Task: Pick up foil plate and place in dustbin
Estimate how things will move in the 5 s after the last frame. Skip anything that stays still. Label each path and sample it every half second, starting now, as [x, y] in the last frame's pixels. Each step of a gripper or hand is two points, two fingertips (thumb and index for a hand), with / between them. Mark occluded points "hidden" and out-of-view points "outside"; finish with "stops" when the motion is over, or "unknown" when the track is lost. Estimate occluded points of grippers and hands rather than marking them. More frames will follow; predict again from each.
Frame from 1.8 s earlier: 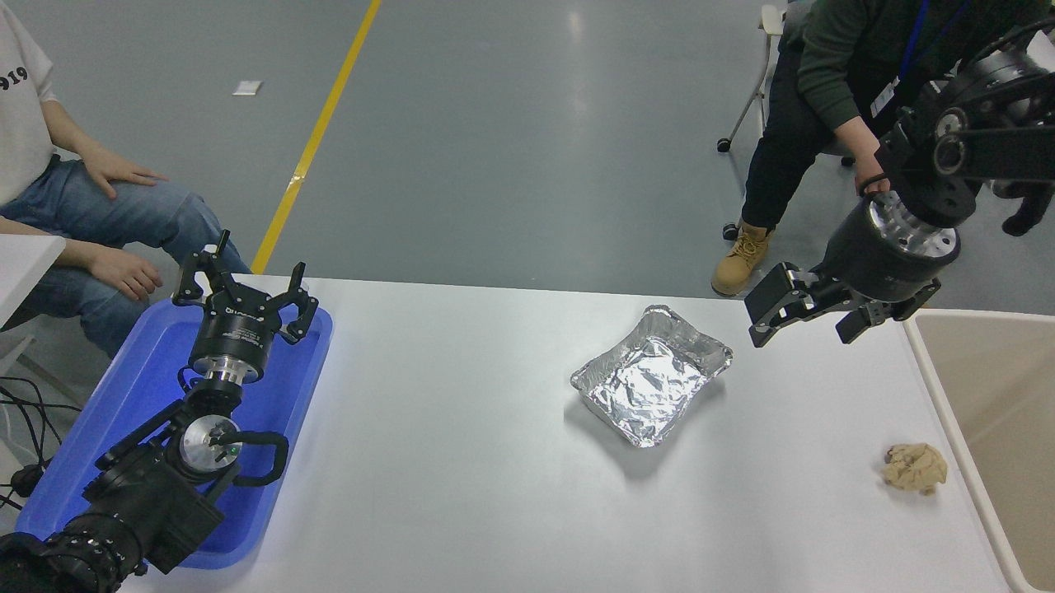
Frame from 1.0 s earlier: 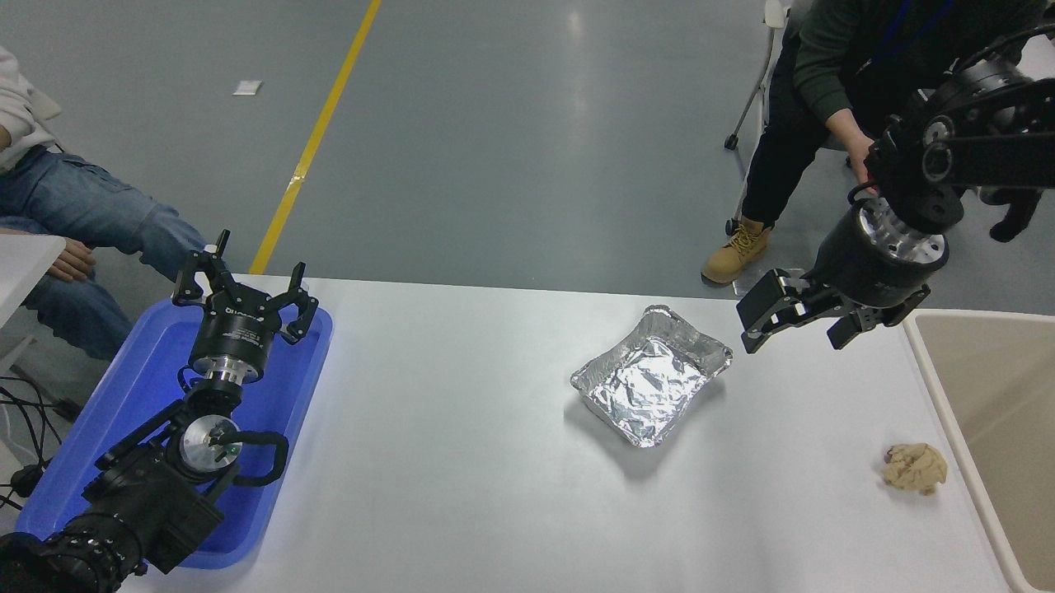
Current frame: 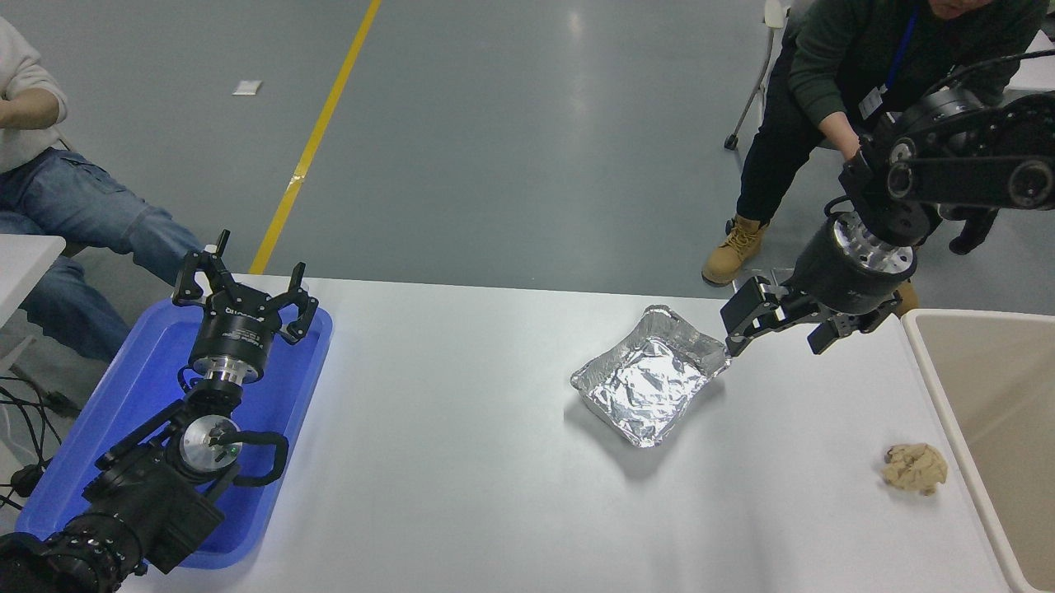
aluminium foil tray: [651, 376] [651, 376] [651, 376] [651, 376] [651, 376] [651, 376] [651, 376] [651, 376] [650, 376] [638, 373] [642, 343]
left hand of person in dark top: [869, 163]/[864, 184] [870, 163]/[865, 186] [874, 168]/[866, 192] [878, 170]/[868, 195] [880, 167]/[870, 193] [880, 170]/[869, 195] [890, 165]/[874, 198] [882, 168]/[870, 193] stops
right hand of person in white top: outside outside outside outside outside outside outside outside [38, 204]/[73, 224] [56, 234]/[83, 246] [68, 256]/[90, 263]
robot's right gripper: [738, 346]/[814, 345] [733, 336]/[810, 337] [697, 344]/[767, 353] [700, 327]/[759, 356] [703, 368]/[757, 402] [675, 378]/[727, 410] [669, 387]/[719, 418] [670, 403]/[709, 424] [675, 413]/[689, 419] [679, 419]/[679, 419] [683, 385]/[683, 385]

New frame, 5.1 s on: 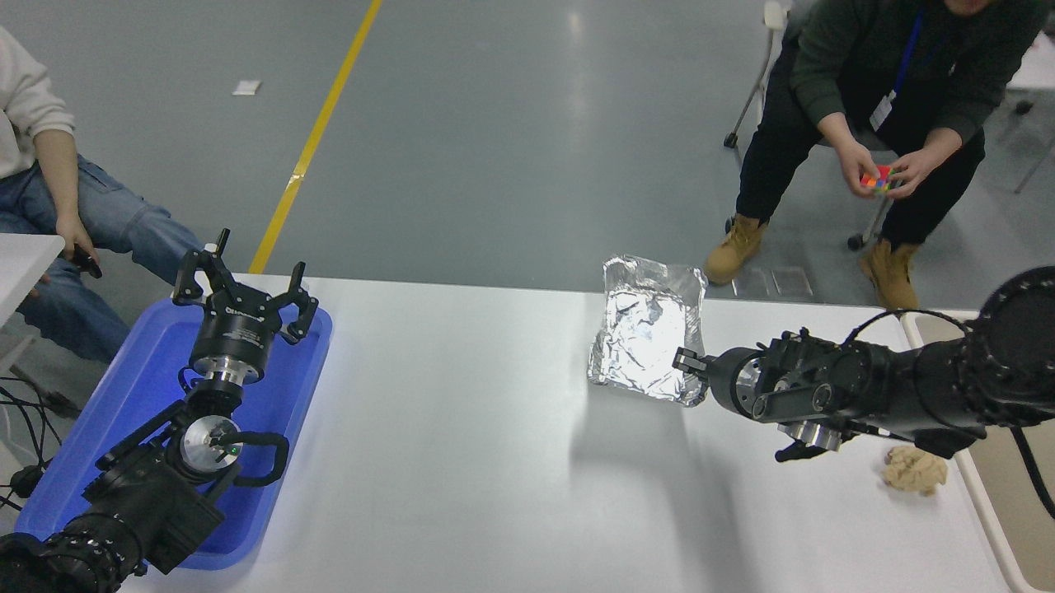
aluminium foil tray: [648, 329] [675, 249] [699, 189] [715, 162] [797, 168] [938, 209] [1040, 297] [1046, 390] [1041, 439] [1039, 451] hidden
robot's right gripper: [690, 371]/[690, 371] [733, 277]/[733, 277] [767, 214]/[767, 214] [786, 186]/[786, 186] [828, 198]/[828, 198] [1021, 245]/[1021, 245] outside outside outside outside outside

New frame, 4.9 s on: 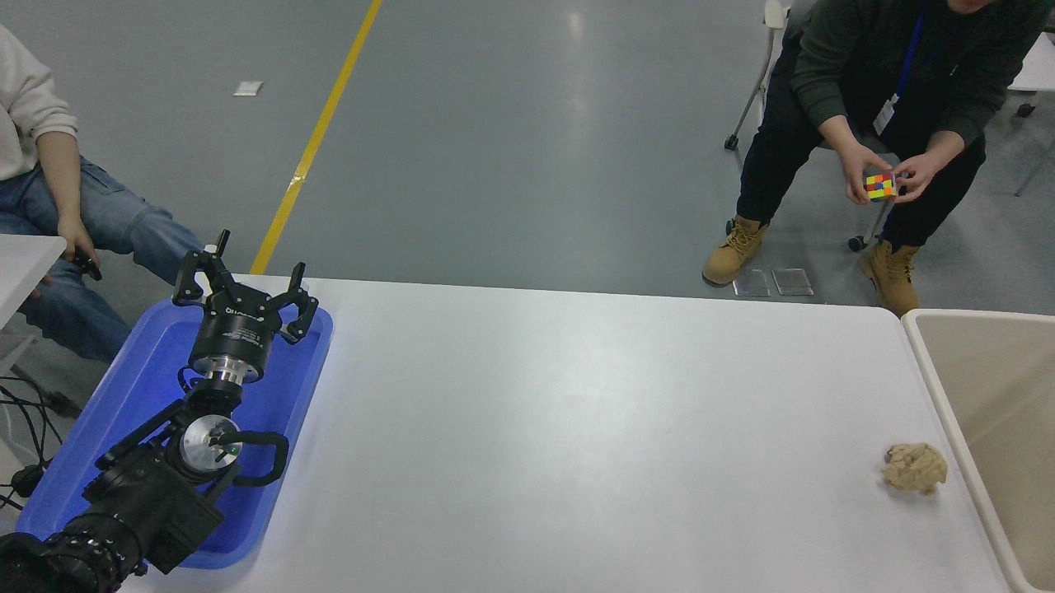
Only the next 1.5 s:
robot's right gripper: outside outside [908, 167]/[970, 205] [813, 230]/[889, 252]

